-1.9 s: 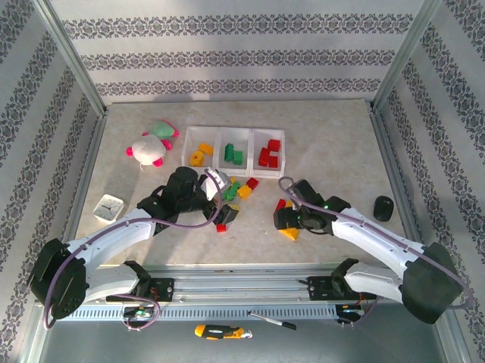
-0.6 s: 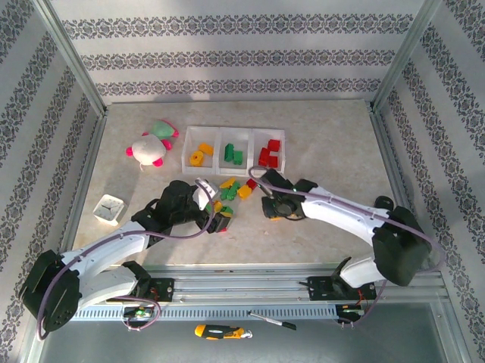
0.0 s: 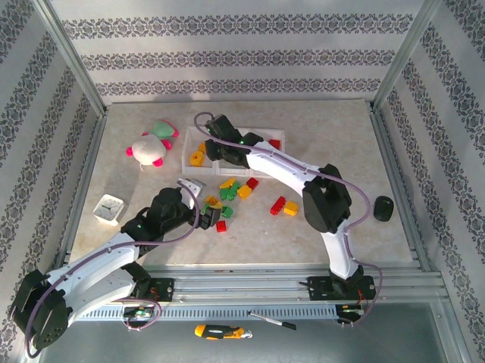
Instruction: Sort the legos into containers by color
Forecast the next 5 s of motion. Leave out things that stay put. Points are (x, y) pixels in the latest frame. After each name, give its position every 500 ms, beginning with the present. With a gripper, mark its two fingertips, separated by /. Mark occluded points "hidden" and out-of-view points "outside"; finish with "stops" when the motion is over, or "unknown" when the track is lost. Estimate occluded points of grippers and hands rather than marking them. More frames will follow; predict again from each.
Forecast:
long yellow lego brick: (214, 154) (202, 144) (200, 144) (199, 143) (199, 142) (199, 142) (199, 142) (199, 142) (199, 142) hidden hidden
yellow lego brick: (214, 203) (214, 203) (214, 203) (214, 203) (214, 203) hidden (214, 206) hidden (199, 205) (201, 189) (204, 166)
robot's left gripper: (196, 193)/(219, 207) (193, 194)/(216, 206) (192, 195)/(215, 206) (192, 196)/(215, 207) (198, 193)/(222, 202) (203, 192)/(225, 202) (200, 198)/(223, 204) (184, 202)/(206, 203) (188, 205)/(203, 203) (195, 194)/(203, 194) (201, 158)/(209, 157)
robot's right gripper: (212, 148)/(219, 147) (201, 135)/(208, 134) (197, 133)/(207, 131) (196, 134)/(212, 131) (233, 135)/(253, 133) (264, 161)/(285, 160) (265, 164)/(286, 163) (262, 167)/(283, 166) (260, 168)/(281, 167) (258, 169)/(279, 167) (251, 166)/(274, 164)

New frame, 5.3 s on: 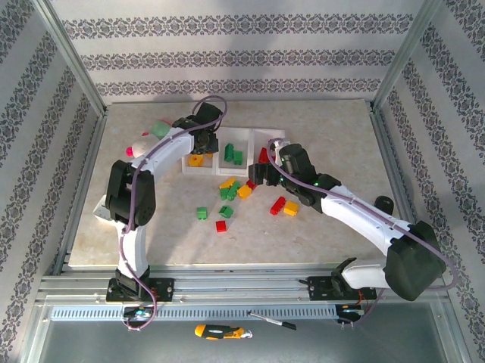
yellow lego brick: (208, 151) (210, 146) (211, 143) stops
long red lego brick: (278, 206) (278, 206) (278, 206) (278, 206) (278, 206) (277, 205) (273, 201) (273, 198) hidden hidden (267, 142)
robot's left gripper: (200, 148)/(208, 147) (199, 140)/(209, 140) (191, 135)/(216, 136) (201, 140)/(224, 150) (212, 165)/(230, 185) (214, 173)/(229, 195) (214, 175)/(229, 197) (215, 175)/(230, 197) (215, 175)/(230, 198) (212, 174)/(229, 195) (211, 173)/(229, 193)
robot's right gripper: (252, 168)/(275, 166) (254, 169)/(277, 166) (259, 167)/(282, 165) (269, 184)/(293, 186) (263, 198)/(282, 202) (263, 207)/(281, 212) (262, 199)/(276, 202) (269, 199)/(277, 200) (273, 189)/(279, 190) (271, 150)/(275, 151) (263, 145)/(270, 145)

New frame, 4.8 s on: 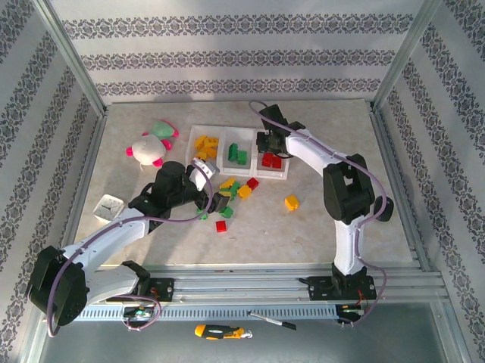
square yellow lego brick: (292, 203) (292, 203) (292, 203) (292, 203) (293, 204) hidden hidden (208, 145) stops
robot's left gripper: (212, 173)/(229, 193) (211, 173)/(229, 193) (217, 176)/(233, 198) (219, 176)/(234, 198) (218, 175)/(233, 197) (200, 179)/(220, 197) (192, 180)/(215, 196) (178, 180)/(205, 187) (179, 197)/(206, 193) (189, 211)/(209, 209) (197, 213)/(204, 212)
robot's right gripper: (264, 146)/(269, 146) (263, 145)/(274, 146) (279, 178)/(301, 177) (285, 200)/(300, 198) (285, 198)/(293, 196) (240, 158)/(247, 156) (211, 140)/(217, 139) (203, 137)/(221, 133) (232, 159)/(253, 150) (242, 187)/(260, 172) (242, 190)/(261, 174)

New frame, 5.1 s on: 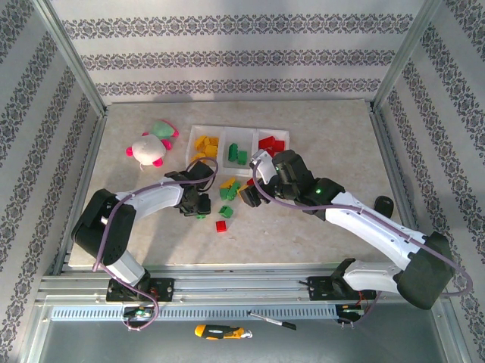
square green lego brick: (201, 213) hidden hidden (239, 145) (239, 145) (239, 144) (239, 144) (239, 144) hidden hidden hidden
robot's left gripper: (197, 212)/(205, 211) (211, 169)/(219, 169) (239, 137)/(246, 138) (238, 135)/(255, 138) (212, 141)/(239, 144) (177, 164)/(205, 164) (178, 165)/(205, 165) (179, 166)/(207, 166) (180, 167)/(207, 167) (174, 173)/(201, 173) (167, 187)/(194, 184)
robot's right gripper: (242, 190)/(261, 174) (244, 188)/(263, 171) (251, 188)/(271, 171) (256, 188)/(277, 173) (249, 192)/(270, 182) (240, 193)/(260, 189) (239, 188)/(259, 191) (248, 191)/(265, 194) (250, 191)/(260, 192) (241, 179)/(248, 179) (210, 145)/(218, 144)

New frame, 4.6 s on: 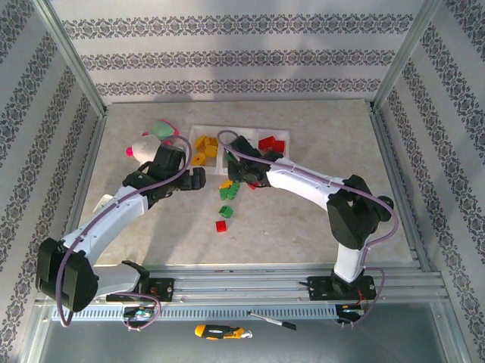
robot's left gripper: (172, 176)/(199, 176) (168, 191)/(195, 188) (171, 196)/(197, 191) (187, 193)/(213, 190) (212, 197)/(237, 200) (218, 209)/(236, 213) (220, 212)/(233, 214) (220, 206)/(231, 208) (234, 157)/(244, 159) (235, 142)/(247, 145) (219, 142)/(245, 147)
robot's right gripper: (235, 172)/(243, 171) (205, 143)/(213, 141) (190, 137)/(204, 135) (226, 142)/(246, 140) (268, 181)/(287, 181) (266, 205)/(284, 200) (262, 207)/(279, 201) (260, 206)/(277, 200) (259, 192)/(276, 185) (260, 181)/(280, 174) (258, 180)/(278, 174)

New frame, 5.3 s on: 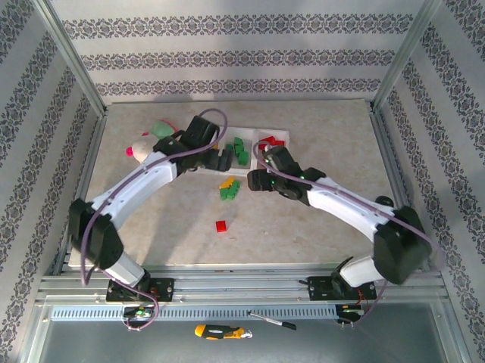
robot's left gripper: (198, 154)/(225, 159) (177, 174)/(205, 179) (178, 174)/(206, 179) (179, 173)/(207, 179) (186, 172)/(213, 178) (188, 171)/(214, 178) (190, 172)/(216, 180) (206, 183)/(228, 198) (209, 192)/(230, 208) (212, 202)/(230, 221) (217, 198)/(228, 222)
robot's right gripper: (253, 179)/(273, 176) (247, 176)/(265, 180) (246, 175)/(261, 180) (249, 175)/(256, 178) (261, 189)/(270, 191) (248, 186)/(264, 189) (254, 189)/(261, 190) (265, 162)/(272, 163) (260, 147)/(269, 147) (261, 149)/(277, 149) (271, 163)/(289, 164)

